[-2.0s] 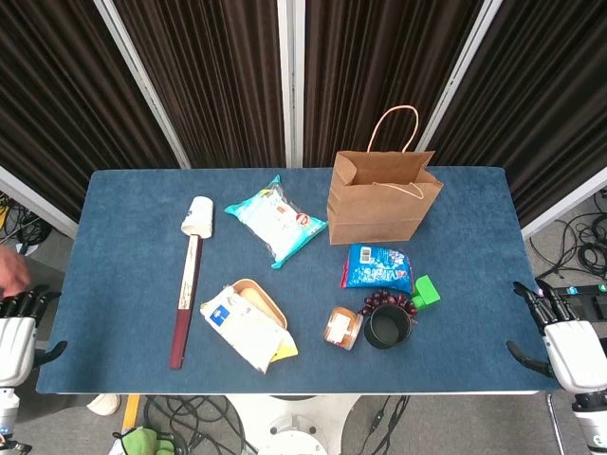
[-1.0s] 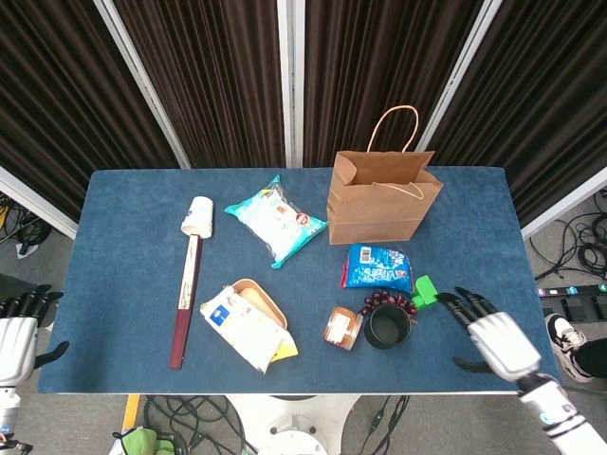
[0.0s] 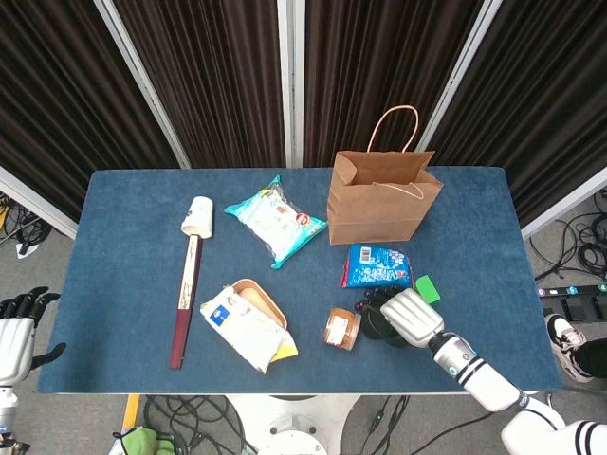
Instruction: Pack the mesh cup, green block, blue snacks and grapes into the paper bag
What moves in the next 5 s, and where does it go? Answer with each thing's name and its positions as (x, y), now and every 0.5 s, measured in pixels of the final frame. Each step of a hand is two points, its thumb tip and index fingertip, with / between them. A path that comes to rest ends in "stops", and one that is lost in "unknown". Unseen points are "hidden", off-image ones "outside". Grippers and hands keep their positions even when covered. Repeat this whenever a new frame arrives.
black mesh cup: (382, 322) (400, 246) (434, 164) (420, 161) (409, 169) (406, 176) hidden hidden hidden hidden hidden
right robot hand: (384, 337)/(363, 306) (409, 280)/(399, 230) (437, 196)/(439, 141) (418, 188)/(421, 136) (405, 191)/(406, 143) (405, 196)/(404, 147) (409, 196)/(408, 141) (440, 271)/(429, 215) (456, 323)/(436, 264) (434, 308)/(414, 261) (427, 305)/(414, 275)

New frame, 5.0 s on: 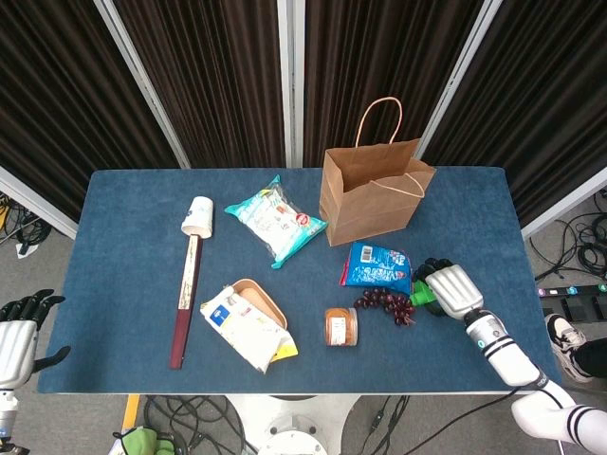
green block: (424, 292) (423, 240) (416, 180) (395, 160) (359, 189) (352, 192) stops
blue snack bag: (377, 267) (377, 267) (377, 267) (377, 267) (377, 267) (377, 267) (377, 267) (377, 267) (375, 267) (372, 266) (369, 256)
right robot hand: (427, 305)/(414, 275) (425, 262)/(414, 225) (414, 203)/(408, 164) (392, 179)/(393, 136) (386, 176)/(384, 117) (394, 218)/(383, 155) (419, 309)/(395, 259) (420, 299)/(400, 249) (406, 290)/(386, 242) (397, 289)/(377, 248) (396, 278)/(377, 245)

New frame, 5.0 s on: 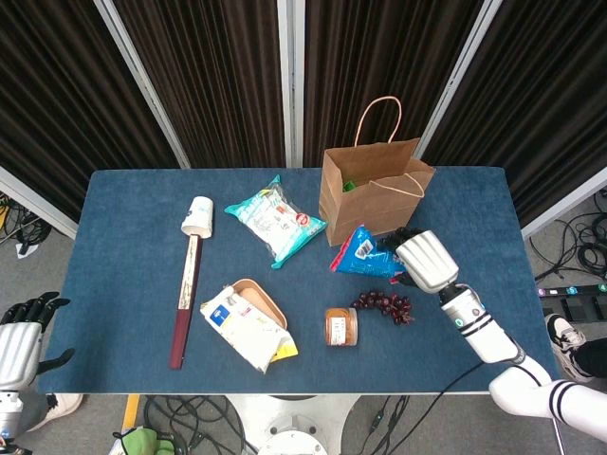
blue snack bag: (369, 256) (374, 199) (404, 151) (395, 157) (396, 167) (404, 175) (405, 177) (401, 176) (384, 189) stops
right robot hand: (396, 278)/(377, 245) (405, 233)/(390, 191) (426, 182)/(418, 138) (417, 177)/(408, 136) (415, 180)/(416, 127) (421, 185)/(427, 119) (421, 183)/(430, 110) (414, 182)/(423, 110) (412, 159)/(415, 115) (385, 194)/(395, 118) (394, 271)/(378, 196)

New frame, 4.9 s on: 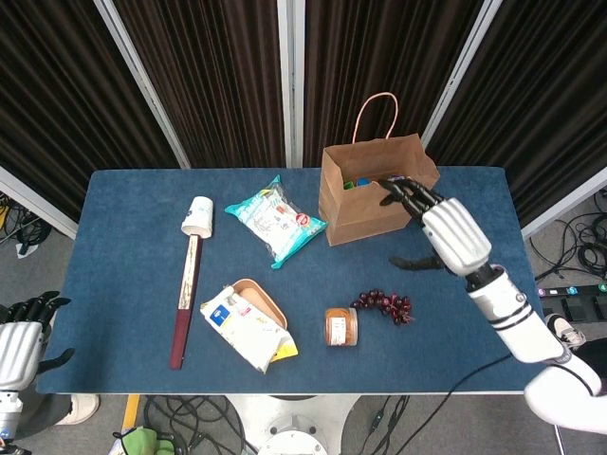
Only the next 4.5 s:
bunch of dark red grapes: (385, 305) (385, 305) (384, 305) (381, 307) (377, 282) (385, 204) (395, 144) (386, 163) (389, 175) (393, 178)
right robot hand: (391, 260)/(378, 181) (406, 317)/(377, 258) (385, 314)/(361, 273) (380, 314)/(361, 280) (378, 288)/(363, 259) (384, 204)/(381, 173) (397, 140)/(406, 101) (397, 158)/(408, 97) (393, 173)/(400, 96) (432, 225)/(434, 159)

